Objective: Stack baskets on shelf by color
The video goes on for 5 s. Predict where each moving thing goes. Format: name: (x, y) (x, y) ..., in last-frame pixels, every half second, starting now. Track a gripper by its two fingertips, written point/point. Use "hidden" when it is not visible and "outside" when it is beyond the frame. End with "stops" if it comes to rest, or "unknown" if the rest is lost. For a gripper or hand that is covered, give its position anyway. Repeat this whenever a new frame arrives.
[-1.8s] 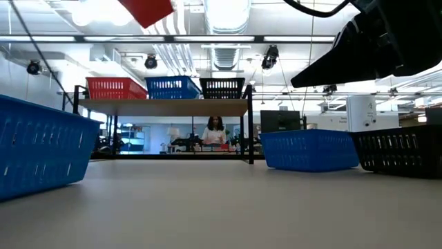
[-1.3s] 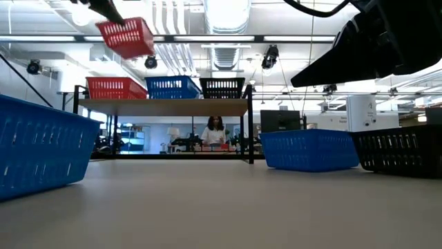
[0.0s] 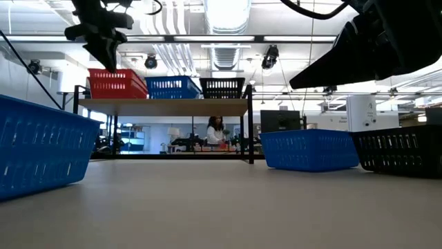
robot's left gripper: (113, 70)/(111, 70) (118, 66)/(117, 68) (120, 82)/(120, 82) (149, 48)/(149, 48) (168, 92)/(168, 92) (153, 81)/(153, 81) (164, 81)/(165, 81) (167, 73)/(167, 73) (157, 16)/(156, 15) (147, 1)/outside (147, 17)/(146, 16)
robot's right gripper: (294, 84)/(295, 84) (294, 83)/(295, 84) (294, 83)/(294, 83) (291, 83)/(292, 83) (285, 81)/(285, 81) (285, 82)/(286, 82) (285, 82)/(286, 82) (309, 61)/(309, 62) (359, 68)/(358, 69) (327, 95)/(328, 94) (344, 125)/(343, 122)

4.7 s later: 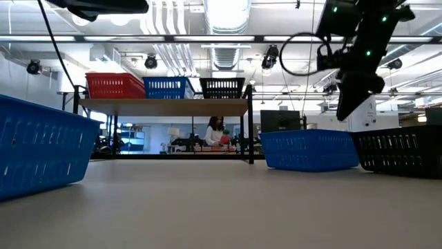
black plastic basket: hidden hidden hidden (324, 99) (232, 46) (228, 63) (225, 79) (224, 86) stops
robot's left gripper: (148, 10)/(147, 9) (146, 17)/(145, 15) (143, 16)/(142, 14) (144, 12)/(142, 10) (144, 12)/(143, 10) (144, 13)/(142, 12) (144, 11)/(143, 10) (140, 9)/(138, 7) stops
robot's right gripper: (338, 112)/(337, 110) (346, 132)/(345, 130) (347, 141)/(347, 141) (320, 84)/(320, 84) (232, 35)/(232, 35) (223, 64)/(223, 64) (223, 63)/(224, 62) (227, 32)/(228, 33) (251, 64)/(251, 64) (245, 74)/(245, 74) (251, 74)/(251, 74)

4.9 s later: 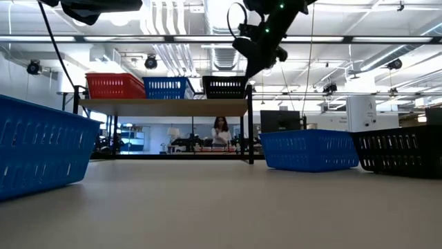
blue plastic basket: (21, 147) (21, 147) (21, 147) (21, 147) (21, 147) (21, 147) (21, 147) (21, 147) (24, 120) (49, 147) (55, 148)
robot's left gripper: (141, 6)/(139, 4) (141, 6)/(139, 4) (141, 2)/outside (137, 4)/(135, 2) (138, 4)/(136, 2) outside outside outside outside outside outside
robot's right gripper: (248, 72)/(248, 72) (247, 81)/(247, 81) (250, 70)/(250, 70) (310, 43)/(310, 43) outside (308, 85)/(310, 87) (271, 104)/(274, 102) (296, 107)/(295, 104) (326, 130)/(324, 124) (313, 111)/(315, 107) (307, 105)/(310, 102)

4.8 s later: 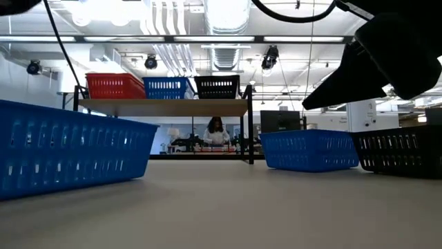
blue plastic basket: (55, 148) (55, 148) (68, 124) (133, 44) (170, 26) (172, 69) (171, 73) (172, 86) stops
robot's left gripper: outside outside (7, 131)/(3, 132) outside (172, 16)/(172, 16) (172, 59)/(172, 59) (170, 64)/(170, 64) (169, 63)/(168, 63) (178, 38)/(176, 37) (189, 10)/(179, 5) (178, 48)/(169, 41)
robot's right gripper: (308, 106)/(311, 103) (306, 102)/(309, 99) (304, 100)/(307, 97) (303, 100)/(307, 97) (299, 100)/(303, 97) (296, 99)/(301, 96) (296, 99)/(301, 97) (297, 100)/(301, 97) (309, 101)/(311, 97) (341, 65)/(340, 65) (339, 86)/(342, 83)

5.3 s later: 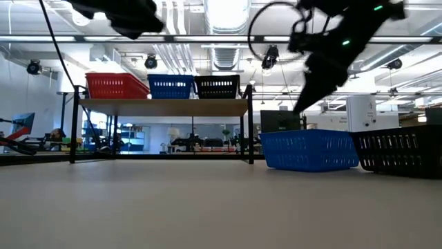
black plastic basket: (409, 151) (409, 151) (409, 151) (409, 151) (419, 146) (421, 151) (421, 151) (422, 144) (376, 91) (228, 7) (224, 41)
robot's left gripper: (163, 28)/(150, 18) (93, 30)/(78, 21) (91, 49)/(79, 42) (94, 59)/(82, 53) (94, 59)/(83, 53) (95, 56)/(84, 51) (95, 56)/(84, 50) (95, 56)/(84, 50) (99, 52)/(88, 45) (102, 51)/(93, 45) (105, 67)/(96, 64)
robot's right gripper: (297, 107)/(299, 105) (296, 113)/(298, 110) (384, 96)/(381, 102) (385, 121)/(387, 123) (385, 140)/(386, 140) (405, 129)/(405, 128) (407, 132)/(405, 131) (418, 159)/(416, 155) outside outside (221, 65)/(221, 65)

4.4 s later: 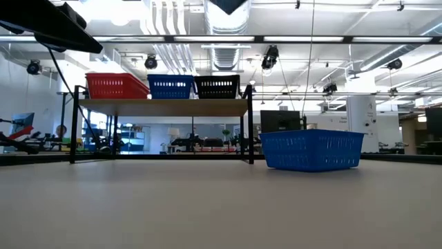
black plastic basket: (229, 0) (225, 34) (221, 68) (220, 82) (219, 84) stops
robot's left gripper: (101, 49)/(91, 42) (105, 65)/(96, 62) (105, 65)/(97, 61) (105, 65)/(96, 61) (105, 66)/(96, 62) (105, 66)/(96, 62) (105, 66)/(96, 62) (105, 66)/(96, 62) (128, 40)/(119, 33) (245, 69)/(241, 69) (284, 100)/(279, 105)
robot's right gripper: outside (218, 57)/(218, 57) (222, 72)/(222, 72) (227, 43)/(229, 44) (248, 79)/(248, 79) (243, 71)/(243, 71) (243, 81)/(243, 81) (255, 58)/(255, 58) (335, 70)/(335, 70) (369, 115)/(369, 115) (317, 128)/(317, 128)

